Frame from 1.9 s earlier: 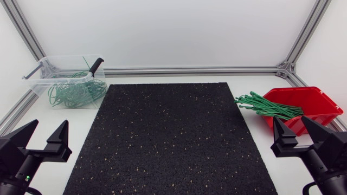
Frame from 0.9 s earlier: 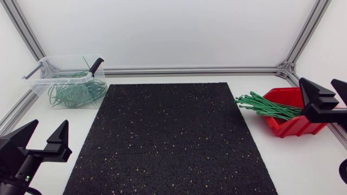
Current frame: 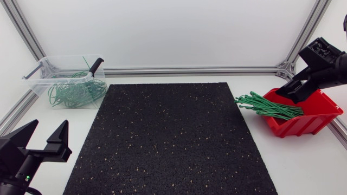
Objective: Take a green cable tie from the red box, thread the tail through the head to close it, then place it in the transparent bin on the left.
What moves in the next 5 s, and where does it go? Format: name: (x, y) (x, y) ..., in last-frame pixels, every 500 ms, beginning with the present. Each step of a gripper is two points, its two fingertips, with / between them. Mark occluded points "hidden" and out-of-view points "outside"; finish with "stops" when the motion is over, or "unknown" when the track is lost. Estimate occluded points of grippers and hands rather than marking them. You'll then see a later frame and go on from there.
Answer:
robot's right gripper: (273, 94)/(292, 79) (269, 109)/(275, 94) (264, 118)/(263, 109) (260, 119)/(260, 114) (260, 115)/(259, 111) (263, 113)/(262, 109) (262, 115)/(262, 110) (260, 117)/(260, 114) (260, 116)/(260, 115) (263, 111)/(263, 111) (264, 115)/(263, 107)

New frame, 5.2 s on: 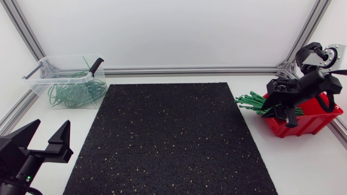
green cable tie: (279, 115) (279, 115) (280, 114) (283, 105) (277, 96) (267, 89) (242, 116) (222, 122) (212, 122) (201, 123) (194, 122)
robot's left gripper: (41, 120)/(72, 121) (41, 120)/(72, 121) (42, 120)/(73, 122) (42, 120)/(73, 122) (42, 120)/(73, 122) (46, 120)/(77, 122) (49, 120)/(77, 122) (71, 104)/(90, 102) (109, 98)/(123, 100) (141, 78)/(148, 86) (172, 97)/(180, 105)
robot's right gripper: (261, 119)/(260, 111) (260, 118)/(259, 114) (260, 115)/(260, 115) (267, 99)/(267, 99) (273, 72)/(273, 72) (254, 60)/(254, 60) (221, 78)/(221, 78) (201, 84)/(201, 84) (189, 88)/(189, 88) (181, 87)/(181, 87) (185, 82)/(185, 82)

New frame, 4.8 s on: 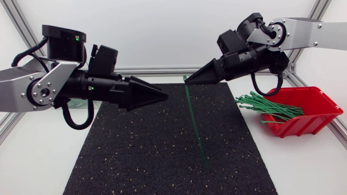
green cable tie: (195, 123) (194, 120) (193, 117) (192, 114) (191, 111) (184, 112) (175, 113) (162, 113) (156, 124) (154, 126) (155, 127)
robot's left gripper: (162, 92)/(169, 100) (180, 97)/(192, 105) (179, 91)/(195, 99) (177, 88)/(195, 97) (176, 82)/(195, 91) (176, 85)/(188, 91) (179, 88)/(180, 89) (176, 92)/(176, 92) (172, 105)/(172, 105) (171, 108)/(171, 108) (171, 108)/(171, 108)
robot's right gripper: (184, 83)/(184, 83) (186, 81)/(186, 81) (180, 79)/(180, 79) (179, 75)/(179, 75) (178, 73)/(178, 73) (178, 74)/(178, 74) (176, 74)/(178, 74) (182, 71)/(190, 69) (178, 80)/(183, 74) (164, 100)/(167, 91) (161, 100)/(161, 99)

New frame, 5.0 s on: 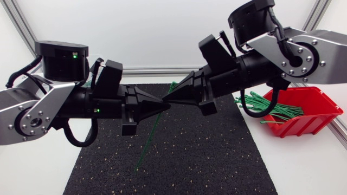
green cable tie: (155, 127) (163, 128) (171, 130) (179, 132) (179, 132) (179, 132) (179, 132) (179, 132) (180, 132) (185, 131) (191, 127)
robot's left gripper: (171, 108)/(171, 108) (155, 92)/(165, 102) (133, 83)/(148, 91) (116, 77)/(132, 83) (114, 89)/(129, 96) (108, 104)/(125, 114) (109, 106)/(125, 118) (111, 110)/(127, 122) (111, 110)/(127, 123) (113, 113)/(129, 126) (116, 106)/(131, 123)
robot's right gripper: (161, 100)/(161, 99) (181, 84)/(181, 84) (186, 92)/(186, 92) (159, 138)/(167, 117) (169, 128)/(171, 101) (161, 142)/(156, 123) (164, 149)/(158, 136) (166, 151)/(162, 142) (166, 150)/(163, 146) (166, 150)/(165, 150) (159, 124)/(159, 124)

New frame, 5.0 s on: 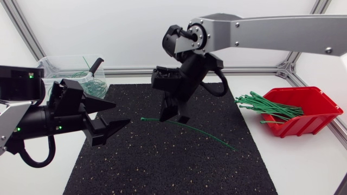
green cable tie: (191, 127) (190, 122) (188, 118) (180, 116) (172, 114) (168, 112) (170, 112) (171, 112) (165, 119) (159, 126) (151, 126)
robot's left gripper: (116, 106)/(131, 123) (129, 89)/(140, 106) (137, 72)/(145, 76) (147, 69)/(153, 65) (147, 63)/(151, 58) (148, 63)/(151, 59) (149, 63)/(151, 61) (150, 63)/(151, 62) (151, 62)/(151, 62) (149, 68)/(149, 68) (140, 78)/(140, 78)
robot's right gripper: (159, 124)/(159, 124) (158, 91)/(158, 91) (159, 83)/(159, 83) (157, 76)/(157, 76) (148, 78)/(148, 78) (147, 72)/(147, 72) (149, 71)/(149, 71) (150, 71)/(150, 71) (148, 73)/(148, 73) (148, 75)/(150, 77) (161, 96)/(168, 90)

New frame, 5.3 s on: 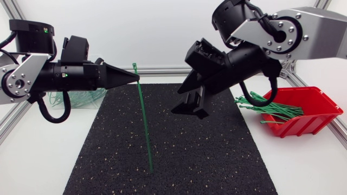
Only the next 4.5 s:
green cable tie: (145, 118) (145, 128) (146, 131) (140, 136) (134, 142) (136, 141) (136, 141) (136, 142) (137, 142) (139, 144)
robot's left gripper: (140, 79)/(140, 79) (142, 83)/(142, 83) (145, 85)/(145, 85) (143, 96)/(143, 96) (147, 100)/(147, 100) (149, 100)/(149, 100) (149, 100)/(149, 100) (149, 100)/(149, 100) (150, 101)/(150, 101) (151, 103)/(151, 103)
robot's right gripper: (170, 112)/(177, 92) (174, 123)/(173, 92) (156, 124)/(149, 94) (152, 128)/(140, 103) (144, 141)/(131, 122) (135, 153)/(128, 146) (125, 171)/(120, 168) (126, 182)/(121, 179) (125, 185)/(122, 183) (129, 183)/(121, 178)

